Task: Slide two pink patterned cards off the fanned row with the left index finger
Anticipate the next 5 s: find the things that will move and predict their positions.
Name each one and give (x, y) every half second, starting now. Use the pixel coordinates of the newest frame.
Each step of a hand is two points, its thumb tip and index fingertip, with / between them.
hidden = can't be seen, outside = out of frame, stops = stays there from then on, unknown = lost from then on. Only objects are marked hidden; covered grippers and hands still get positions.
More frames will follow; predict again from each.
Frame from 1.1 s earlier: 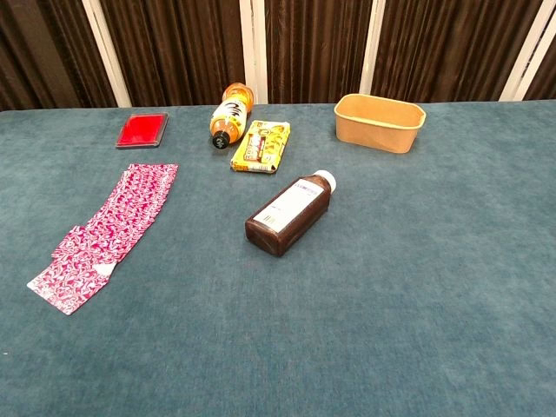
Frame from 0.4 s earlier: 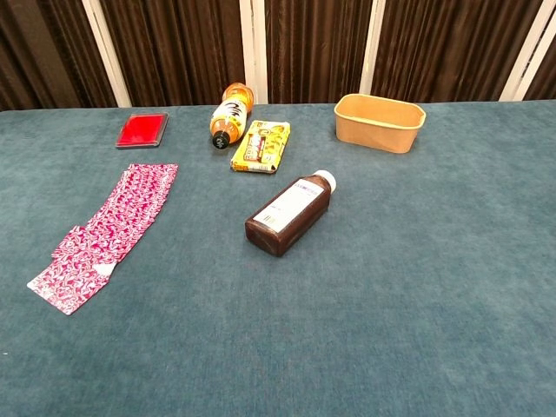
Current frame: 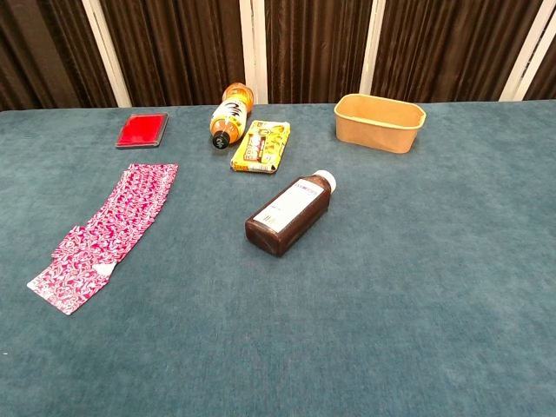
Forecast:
pink patterned card: (68, 283) (68, 283) (68, 283) (68, 283) (68, 283) (67, 286) (65, 295) (56, 303) (49, 305) (50, 304) (45, 306)
left robot hand: outside outside outside (0, 284)/(32, 258) (0, 296)/(60, 273) (0, 303)/(68, 282) (0, 311)/(69, 292) (0, 321)/(49, 306) (0, 311)/(42, 297) (0, 299)/(46, 283) (0, 311)/(44, 294)

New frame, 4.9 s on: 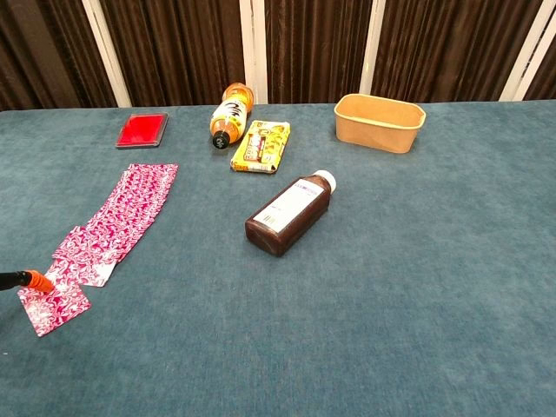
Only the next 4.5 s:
pink patterned card: (54, 299) (10, 334) (2, 337) stops
pink patterned card: (82, 266) (82, 266) (82, 266) (82, 266) (82, 266) (81, 267) (64, 266) (24, 270) (0, 265) hidden
left robot hand: (0, 305)/(53, 288) (0, 335)/(7, 320) (0, 274)/(44, 258) (6, 265)/(67, 247) (33, 271)/(92, 252) (34, 281)/(95, 261) (17, 284)/(78, 262) (0, 288)/(41, 266) outside outside

